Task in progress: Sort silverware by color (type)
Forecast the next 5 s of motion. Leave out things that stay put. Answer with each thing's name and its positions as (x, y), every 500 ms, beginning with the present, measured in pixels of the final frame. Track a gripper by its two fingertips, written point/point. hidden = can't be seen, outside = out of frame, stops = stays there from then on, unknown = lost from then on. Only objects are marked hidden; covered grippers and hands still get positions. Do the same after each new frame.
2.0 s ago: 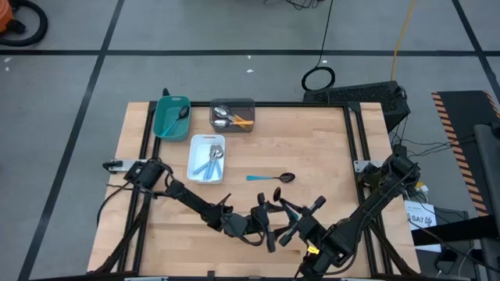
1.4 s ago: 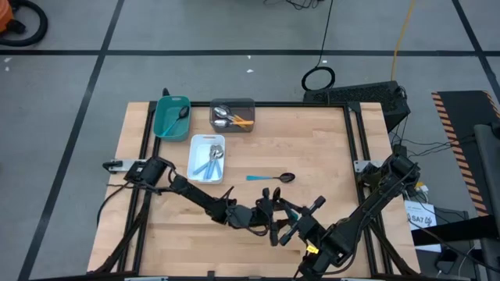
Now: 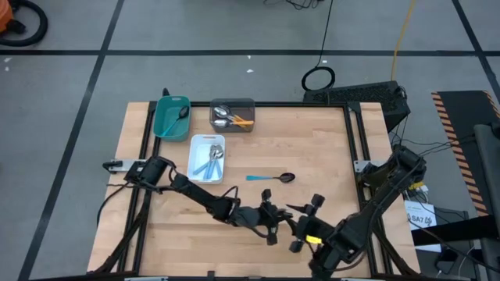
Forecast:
dark spoon with teal handle: (287, 218) (282, 224) (283, 226) (289, 224) (301, 222) (312, 220) (311, 221) (301, 230) (290, 229) (280, 224) (279, 220)
robot's left gripper: (292, 216)/(292, 217) (287, 221)/(287, 221) (288, 224)/(288, 224) (288, 224)/(288, 224) (291, 225)/(291, 229) (287, 232)/(287, 240) (277, 240)/(277, 248) (272, 243)/(273, 252) (265, 243)/(266, 252) (267, 222)/(269, 229) (257, 213)/(259, 220)
robot's right gripper: (282, 212)/(286, 203) (294, 218)/(298, 209) (292, 229)/(295, 219) (288, 226)/(289, 223) (291, 224)/(291, 224) (315, 224)/(315, 224) (313, 220)/(313, 220) (302, 225)/(302, 225) (283, 234)/(283, 234) (280, 227)/(280, 227) (279, 221)/(279, 221)

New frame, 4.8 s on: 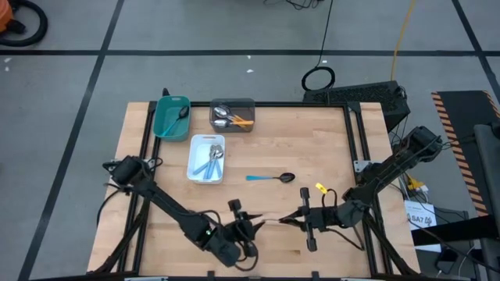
dark spoon with teal handle: (279, 220) (278, 219) (278, 218) (277, 217) (277, 217) (277, 218) (277, 216) (277, 214) (272, 204) (254, 171) (226, 140)
robot's left gripper: (263, 215)/(266, 222) (240, 207)/(242, 214) (240, 203)/(241, 210) (253, 217)/(253, 224) (257, 212)/(257, 226) (260, 209)/(261, 226) (268, 214)/(269, 228) (266, 212)/(267, 215) (262, 208)/(262, 208) (239, 182)/(239, 182) (208, 144)/(208, 144)
robot's right gripper: (279, 221)/(279, 221) (279, 221)/(279, 221) (276, 217)/(276, 217) (276, 217)/(276, 217) (276, 217)/(276, 217) (277, 218)/(277, 218) (276, 218)/(276, 218) (276, 217)/(276, 217) (276, 215)/(276, 210) (277, 213)/(277, 205) (278, 213)/(278, 204)

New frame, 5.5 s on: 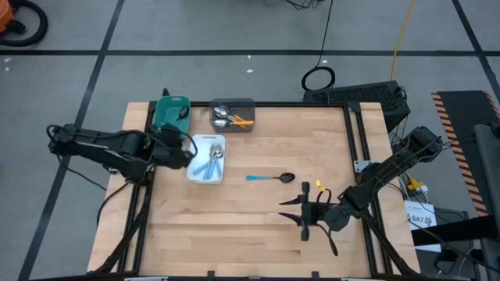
dark spoon with teal handle: (195, 119) (181, 111) (173, 106) (172, 112) (173, 116) (173, 117) (173, 121) (173, 121) hidden (173, 122) (173, 122)
robot's left gripper: (184, 139)/(184, 139) (168, 138)/(168, 138) (163, 128)/(164, 128) (164, 131)/(165, 131) (165, 132)/(165, 132) (162, 130)/(163, 130) (161, 130)/(163, 130) (164, 126)/(166, 127) (193, 129)/(195, 131) (221, 147)/(222, 149) (231, 162)/(232, 164)

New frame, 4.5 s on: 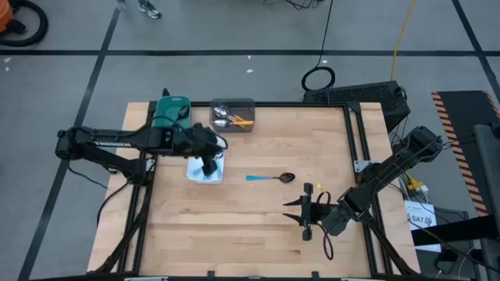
robot's left gripper: (221, 147)/(222, 149) (231, 162)/(232, 164) (249, 172)/(250, 174) (251, 178)/(251, 181) (253, 178)/(253, 180) (254, 173)/(255, 182) (264, 171)/(265, 181) (268, 171)/(269, 181) (273, 172)/(274, 181) (272, 176)/(272, 179) (274, 177)/(274, 177)
robot's right gripper: (282, 213)/(283, 205) (283, 211)/(284, 204) (287, 191)/(289, 185) (291, 180)/(292, 178) (292, 178)/(293, 178) (293, 178)/(293, 178) (292, 180)/(292, 179) (293, 180)/(293, 180) (293, 183)/(293, 183) (293, 187)/(293, 187) (290, 188)/(290, 188)

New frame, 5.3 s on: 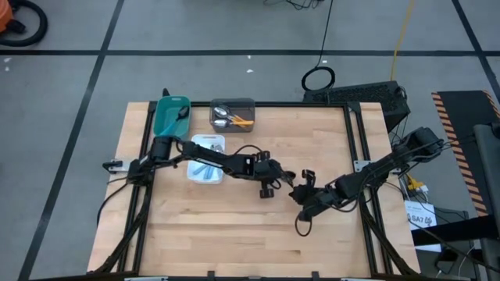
dark spoon with blue handle: (273, 176) (273, 173) (263, 167) (253, 162) (238, 153) (216, 133) (190, 117) (178, 112) (177, 110) (175, 108) (175, 113)
robot's left gripper: (274, 176)/(274, 177) (274, 174)/(274, 175) (267, 171)/(267, 171) (256, 161)/(256, 162) (239, 155)/(239, 155) (217, 129)/(217, 130) (191, 114)/(191, 114) (174, 109)/(174, 109) (176, 107)/(177, 107) (177, 104)/(177, 104) (174, 111)/(174, 111)
robot's right gripper: (289, 194)/(289, 194) (297, 202)/(297, 202) (305, 207)/(305, 206) (307, 208)/(307, 208) (311, 212)/(311, 212) (311, 214)/(311, 213) (310, 213)/(310, 213) (307, 207)/(307, 207) (304, 206)/(304, 206) (302, 207)/(302, 207) (296, 191)/(296, 190)

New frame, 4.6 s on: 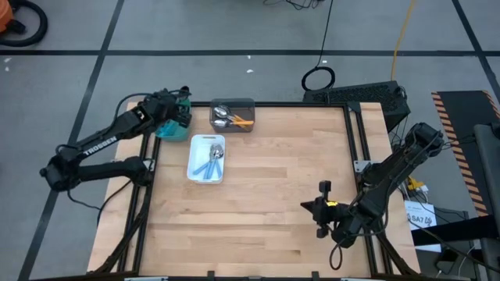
dark spoon with blue handle: (175, 108) (174, 114) (174, 118) (174, 120) (174, 120) hidden (174, 120) stops
robot's left gripper: (177, 105)/(177, 105) (175, 112)/(175, 113) (176, 118)/(176, 118) (176, 117)/(177, 118) (176, 117)/(178, 118) (185, 116)/(187, 117) (206, 129)/(206, 129) (214, 146)/(214, 146) (218, 158)/(218, 158) (220, 171)/(220, 171) (213, 172)/(213, 172)
robot's right gripper: (301, 204)/(301, 204) (295, 187)/(295, 187) (294, 182)/(294, 182) (293, 184)/(293, 184) (293, 184)/(293, 184) (292, 184)/(292, 184) (293, 181)/(293, 181) (301, 182)/(301, 182) (302, 192)/(302, 192) (301, 190)/(301, 190) (300, 188)/(300, 188)

